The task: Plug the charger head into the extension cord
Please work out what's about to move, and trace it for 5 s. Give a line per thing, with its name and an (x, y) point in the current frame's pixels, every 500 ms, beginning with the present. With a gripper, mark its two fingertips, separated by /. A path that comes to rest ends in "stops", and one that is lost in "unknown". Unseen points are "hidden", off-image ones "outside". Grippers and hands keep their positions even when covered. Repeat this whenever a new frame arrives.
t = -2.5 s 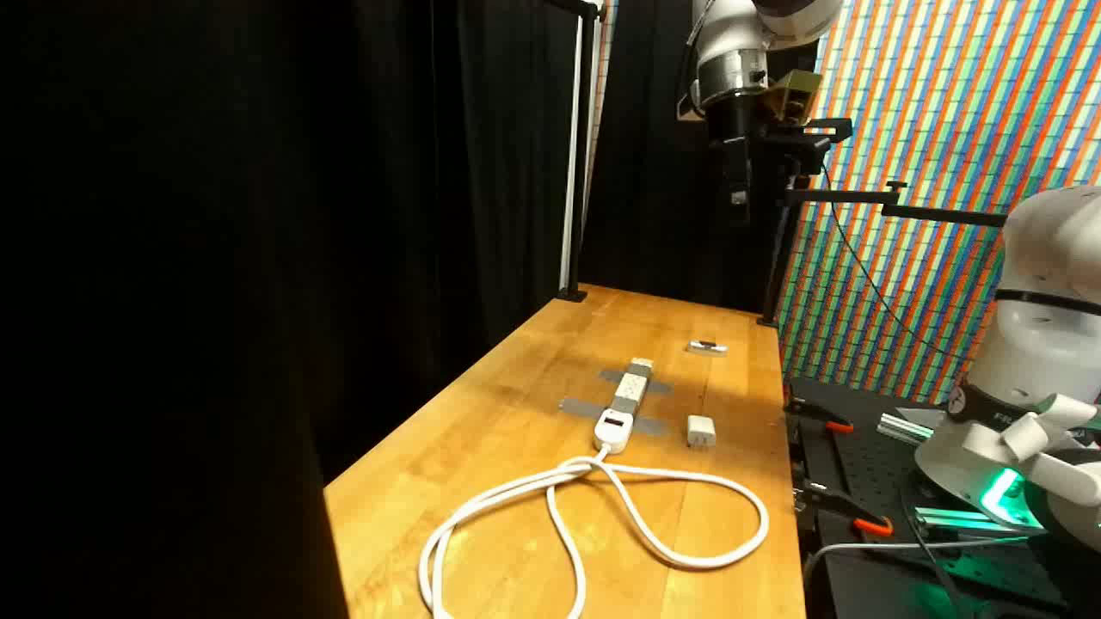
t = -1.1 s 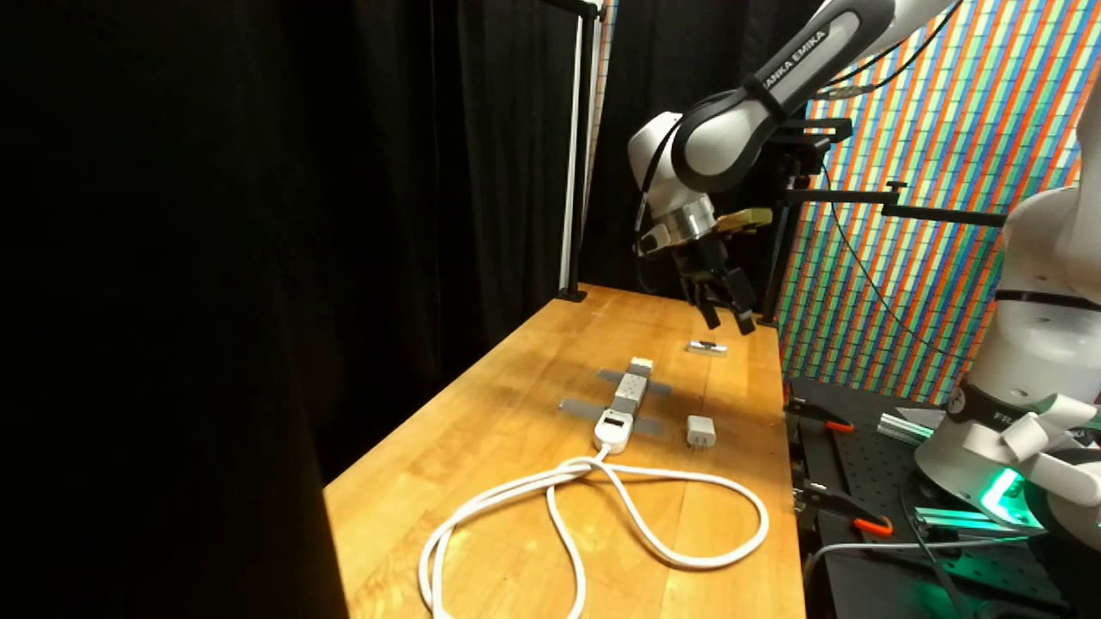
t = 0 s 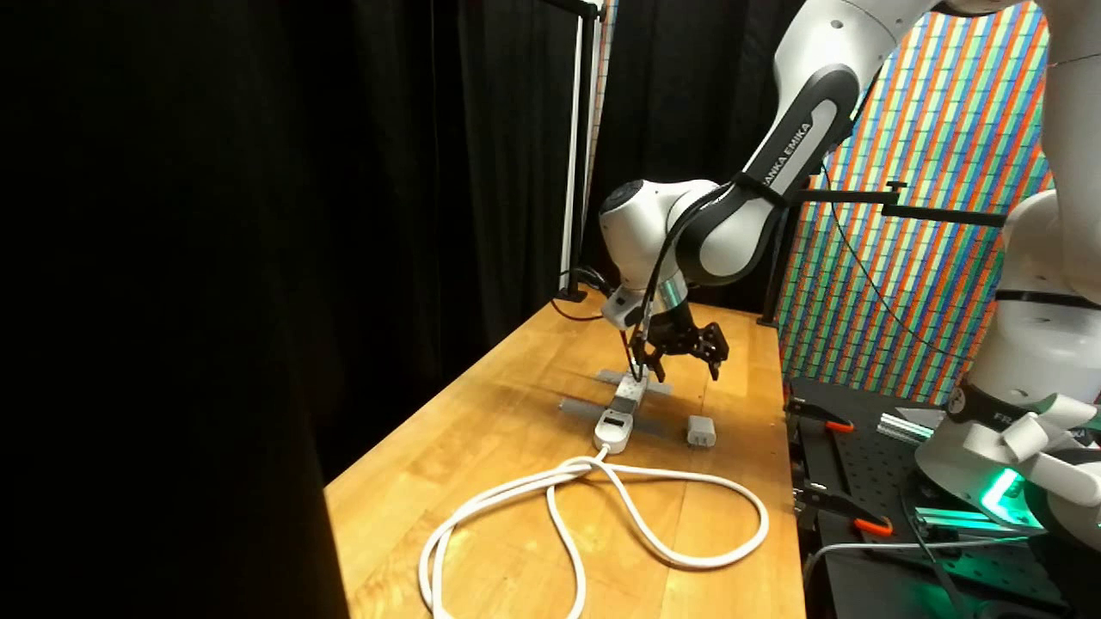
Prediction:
white charger head: (700, 432) (700, 432) (700, 432) (700, 432) (699, 431) (689, 428) (684, 421) (678, 410) (661, 378) (649, 348) (647, 337)
gripper: (664, 377)/(714, 375) (668, 397)/(717, 382) (672, 403)/(721, 386) (671, 422)/(720, 409) (669, 430)/(721, 428) (671, 427)/(699, 431) (671, 418)/(701, 423) (670, 410)/(695, 416) (647, 368)/(670, 376) (646, 335)/(667, 345) (642, 322)/(662, 332)

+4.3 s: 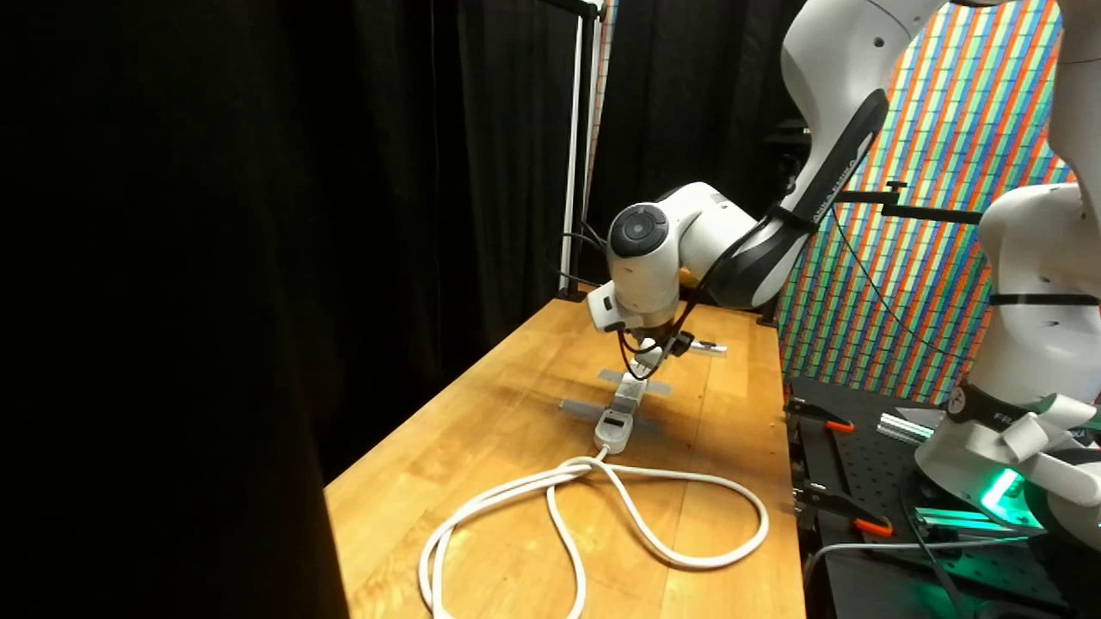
gripper: (643, 342)/(664, 352) (649, 323)/(669, 332) (623, 331)/(643, 340) (618, 346)/(638, 353) (615, 341)/(636, 348) (626, 336)/(647, 344) (631, 345)/(653, 352) stops

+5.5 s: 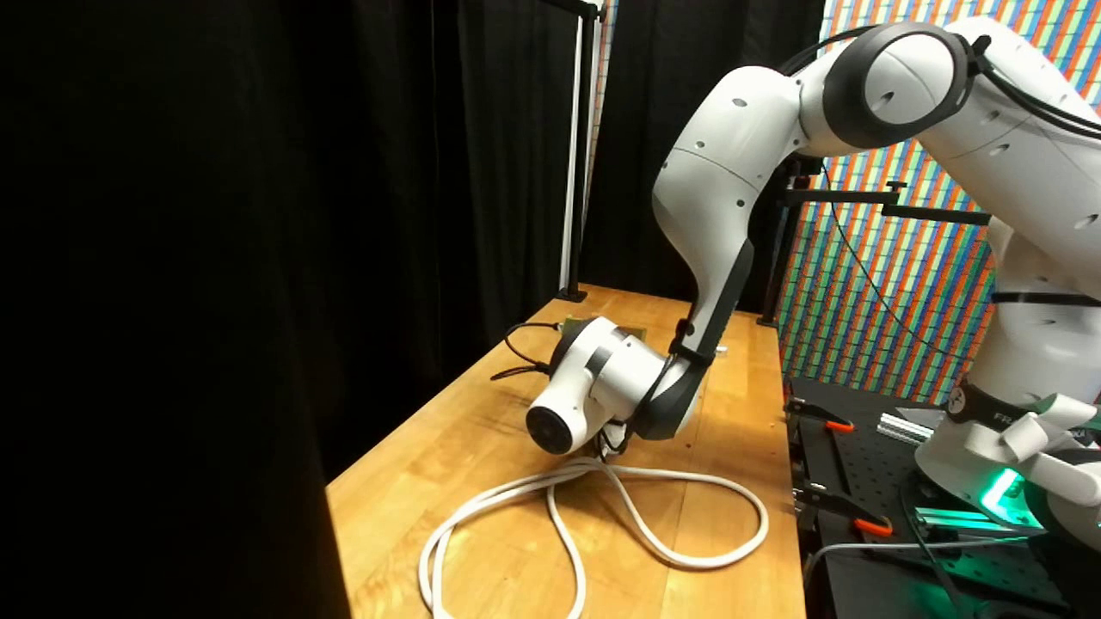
gripper: (625, 353)/(647, 356) (624, 353)/(646, 356) (623, 353)/(646, 356) (623, 353)/(645, 357) (618, 363)/(641, 366) (618, 364)/(641, 367) (595, 393)/(640, 399) (606, 373)/(653, 380) (623, 354)/(666, 353) (631, 353)/(646, 353) (634, 359)/(637, 359)

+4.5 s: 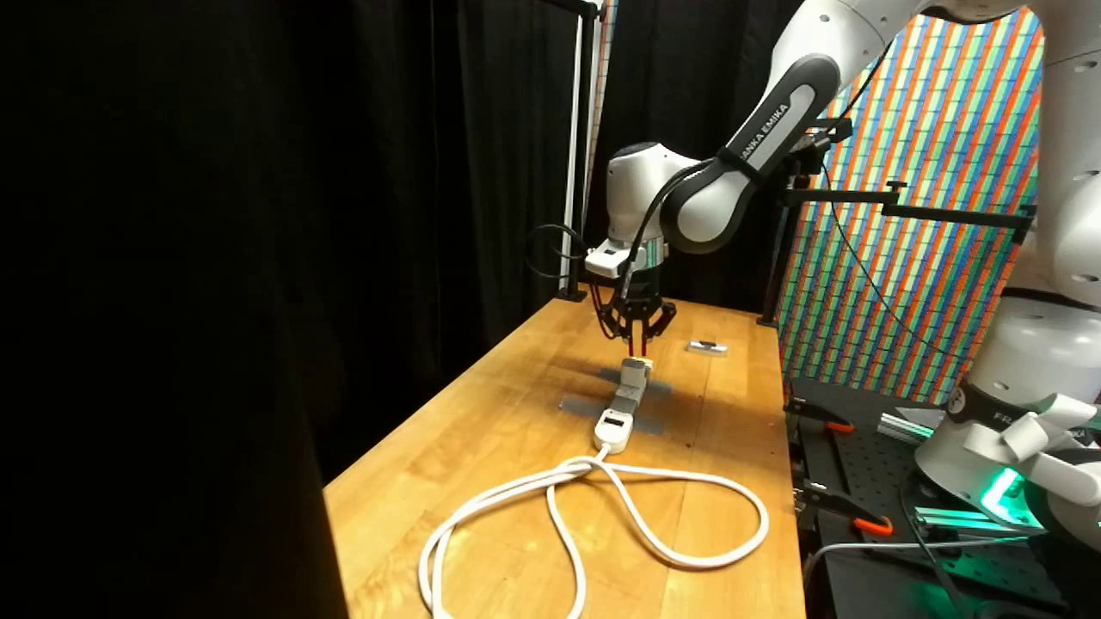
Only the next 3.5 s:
gripper: (632, 353)/(644, 353) (634, 359)/(637, 359) (635, 359)/(638, 359) (633, 362)/(637, 362) (634, 362)/(637, 363) (634, 364)/(638, 365) (634, 370)/(656, 374) (661, 374)/(712, 368)

